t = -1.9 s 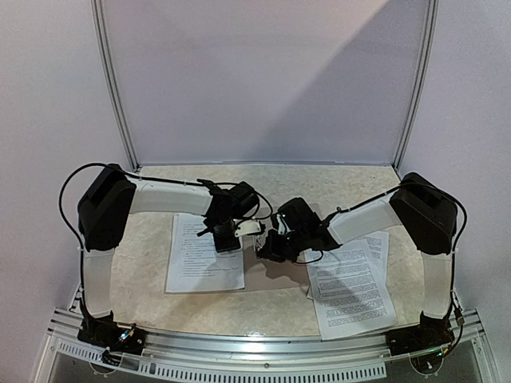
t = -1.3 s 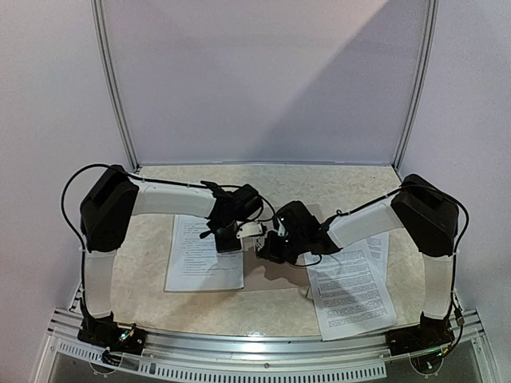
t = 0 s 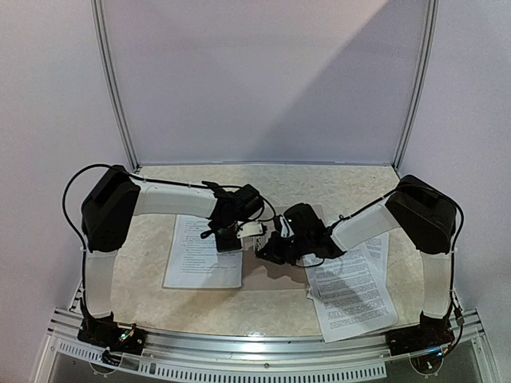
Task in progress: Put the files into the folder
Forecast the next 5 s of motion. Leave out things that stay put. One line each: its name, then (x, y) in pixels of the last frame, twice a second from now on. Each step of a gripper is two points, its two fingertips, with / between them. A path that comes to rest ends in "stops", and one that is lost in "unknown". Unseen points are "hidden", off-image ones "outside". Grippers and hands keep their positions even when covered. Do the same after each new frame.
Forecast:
robot's right gripper: (261, 259)/(261, 259) (263, 259)/(263, 259) (262, 258)/(263, 259) (263, 257)/(263, 257) (263, 258)/(263, 259) (264, 262)/(266, 263) (270, 260)/(275, 262) (265, 257)/(268, 248) (261, 260)/(260, 255) (261, 260)/(260, 257) (260, 253)/(259, 250)

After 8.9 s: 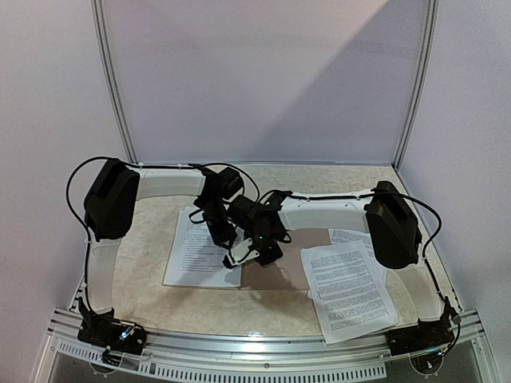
brown folder with clear cover and metal clip: (250, 249) (250, 248) (249, 246) (249, 245) (249, 245) (248, 246) (247, 247) (243, 255) (238, 268) (236, 271) (236, 272)
robot's left gripper: (222, 240)/(227, 253) (222, 240)/(228, 252) (223, 240)/(228, 252) (223, 240)/(228, 252) (223, 241)/(229, 250) (199, 210)/(208, 220) (188, 213)/(195, 219) (169, 241)/(173, 245) (161, 271)/(165, 277) (159, 238)/(163, 247) (158, 254)/(160, 264)
robot's right gripper: (264, 257)/(262, 253) (266, 254)/(264, 250) (270, 251)/(268, 247) (276, 248)/(274, 244) (260, 242)/(271, 226) (252, 245)/(269, 235) (257, 243)/(269, 236) (253, 246)/(262, 239) (241, 258)/(247, 247) (241, 247)/(251, 234) (272, 246)/(287, 240)

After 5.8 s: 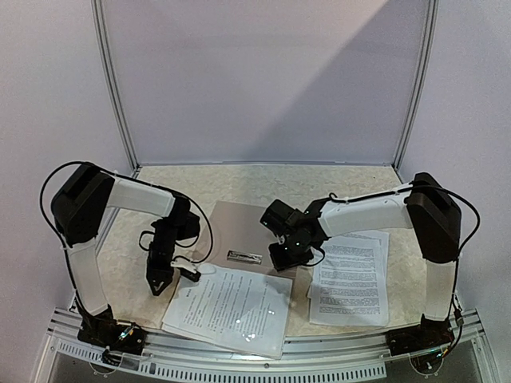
robot's left gripper: (155, 286)/(156, 295) (200, 226)/(201, 242) (232, 245)/(227, 260) (230, 252)/(227, 260) stops
robot's right gripper: (275, 266)/(288, 262) (266, 257)/(276, 258) (259, 253)/(265, 255) (261, 262)/(264, 263) (260, 260)/(263, 261) (262, 261)/(263, 261) (262, 262)/(263, 262) (260, 257)/(261, 258) (260, 254)/(261, 254) stops

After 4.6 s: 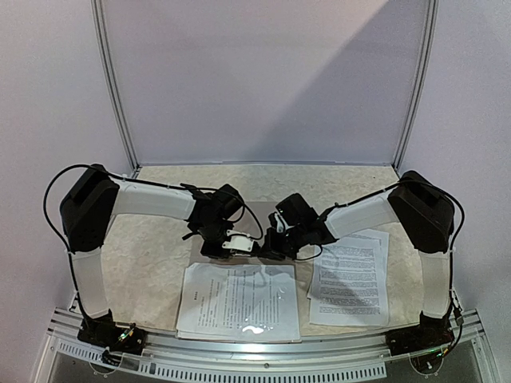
robot's left gripper: (227, 252)/(225, 258) (228, 252)/(226, 258) (228, 251)/(226, 258) (226, 245)/(224, 255) (222, 234)/(221, 245) (210, 224)/(211, 235) (214, 217)/(217, 231) (251, 231)/(252, 245) (245, 239)/(246, 243) (236, 233)/(237, 237) (253, 226)/(254, 234)
robot's right gripper: (261, 255)/(262, 255) (261, 250)/(261, 250) (262, 245)/(262, 245) (260, 245)/(262, 245) (255, 240)/(257, 241) (233, 229)/(235, 229) (244, 227)/(251, 228) (288, 225)/(299, 227) (286, 226)/(298, 228) (281, 243)/(292, 245) (280, 240)/(291, 242)

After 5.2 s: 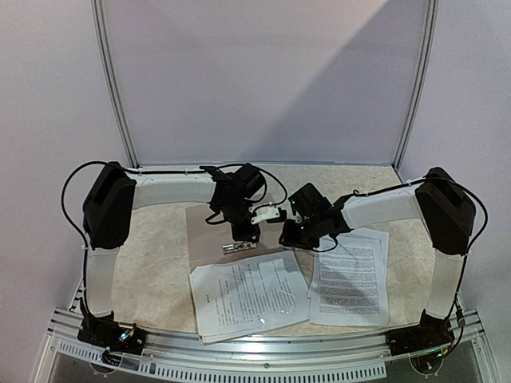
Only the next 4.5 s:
brown folder with clear cover and metal clip: (242, 270) (239, 269) (231, 269) stops
robot's left gripper: (255, 234)/(256, 241) (245, 241)/(246, 243) (236, 237)/(236, 240) (227, 243)/(228, 245) (224, 236)/(225, 238) (223, 236)/(224, 237) (213, 245)/(216, 248) (203, 246)/(206, 250) (216, 219)/(219, 224) (229, 239)/(229, 239)
robot's right gripper: (280, 241)/(291, 243) (280, 241)/(291, 243) (279, 243)/(290, 245) (267, 238)/(280, 242) (251, 227)/(262, 231) (244, 243)/(253, 248) (246, 242)/(256, 247) stops

